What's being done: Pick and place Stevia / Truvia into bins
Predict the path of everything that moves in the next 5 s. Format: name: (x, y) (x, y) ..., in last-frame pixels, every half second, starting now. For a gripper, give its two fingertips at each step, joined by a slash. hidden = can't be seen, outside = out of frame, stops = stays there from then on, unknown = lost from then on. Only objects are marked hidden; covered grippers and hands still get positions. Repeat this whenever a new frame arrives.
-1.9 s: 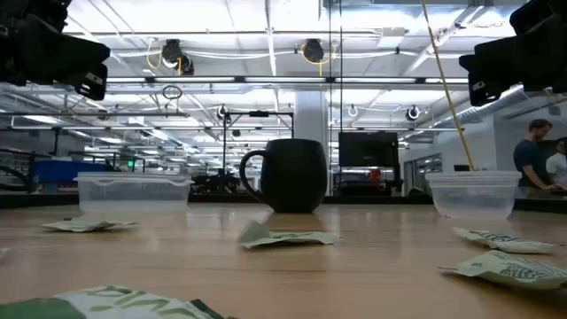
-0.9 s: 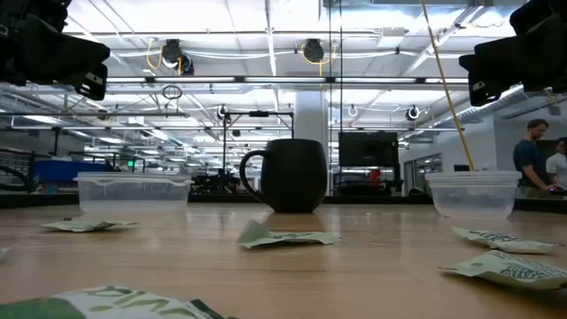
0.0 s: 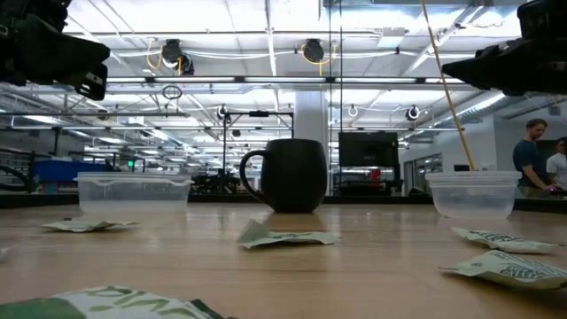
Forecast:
robot's right gripper: (447, 95)/(441, 94) (463, 43)/(453, 52) outside (458, 41)/(448, 52) (449, 88)/(436, 96) (468, 134)/(443, 138) (543, 236)/(498, 227) (545, 273)/(496, 261) (509, 268)/(497, 264) (437, 199)/(437, 199) (468, 198)/(443, 196)

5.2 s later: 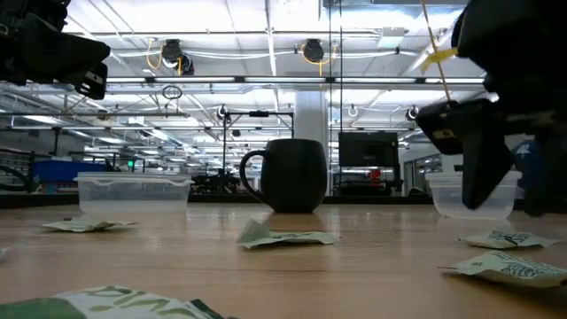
pale green Stevia packet: (508, 240) (502, 238) (493, 223) (445, 166) (417, 120) (429, 139) (451, 173) (469, 202) (476, 211) stops
robot's right gripper: (494, 225)/(448, 219) (506, 249)/(459, 239) (487, 243)/(464, 237) (442, 189)/(433, 188) (418, 125)/(417, 125) (450, 145)/(450, 145) (458, 155)/(459, 155) (451, 151)/(452, 150) (423, 104)/(411, 115) (449, 165)/(413, 169) (449, 151)/(374, 162)

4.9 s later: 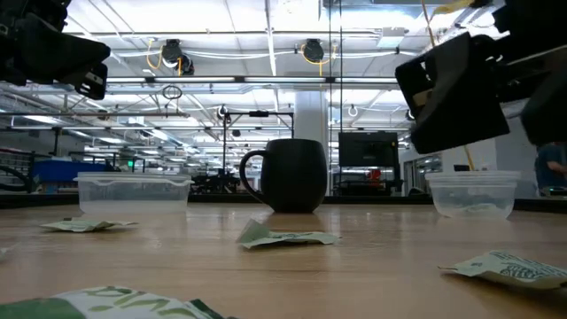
pale green Stevia packet: (510, 270) (513, 273) (507, 270) (487, 244) (463, 184) (450, 125) (449, 130) (471, 176) (480, 198) stops
robot's right gripper: (446, 155)/(379, 161) (482, 279)/(393, 254) (467, 302)/(412, 277) (418, 275)/(396, 262) (396, 174)/(384, 171) (407, 109)/(408, 109) (432, 144)/(437, 142) (438, 171)/(448, 166) (376, 96)/(380, 108) outside (460, 4)/(441, 30)

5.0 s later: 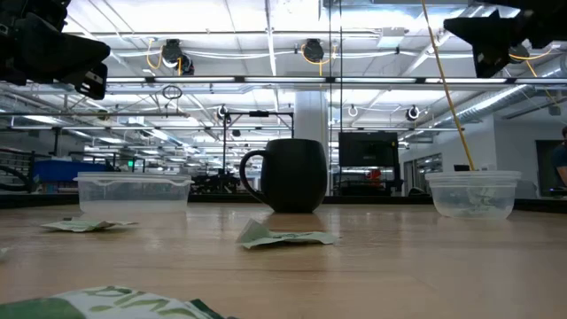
green and white sweetener packet: (88, 226) (88, 226) (88, 226) (88, 226) (88, 226) (88, 226) (88, 226) (88, 226) (88, 226) (100, 226) (112, 225)
robot's left gripper: (104, 49)/(101, 48) (104, 50)/(101, 48) (104, 49)/(101, 48) (104, 49)/(101, 48) (104, 48)/(101, 46) outside (92, 9)/(88, 5) (94, 66)/(89, 62) (117, 183)/(108, 181) (124, 215)/(94, 214) (133, 220)/(117, 222)
robot's right gripper: (460, 4)/(441, 30) (480, 13)/(462, 33) (477, 45)/(465, 57) (478, 52)/(466, 65) stops

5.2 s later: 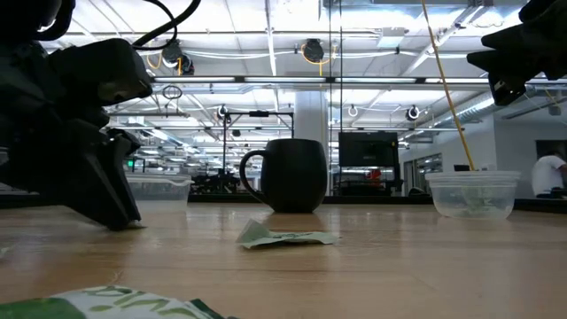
green and white sweetener packet: (117, 224) (130, 220) (135, 206) (135, 186) (135, 167) (140, 168) (149, 185) (158, 201) (161, 207) stops
green and white sweetener packet: (1, 254) (1, 254) (1, 254) (1, 254) (1, 254) (1, 254) (1, 254) (1, 254) (1, 254) (7, 256) (14, 242)
robot's left gripper: (132, 219)/(122, 221) (141, 211)/(137, 211) (157, 212)/(157, 212) (149, 148)/(149, 148) (151, 124)/(151, 124) (148, 148)/(150, 147) (120, 85)/(104, 69) outside outside outside (42, 257)/(10, 266)

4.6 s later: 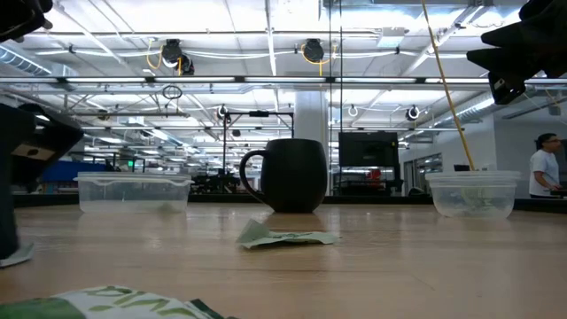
green and white sweetener packet: (9, 256) (15, 238) (34, 200) (100, 113) (123, 152) (128, 187) (131, 205) stops
robot's left gripper: (7, 256)/outside (33, 260)/(16, 265) (67, 171)/(66, 171) (137, 108)/(137, 108) (151, 150)/(151, 150) (153, 168)/(153, 169) (158, 142)/(158, 140) (28, 89)/outside outside outside outside

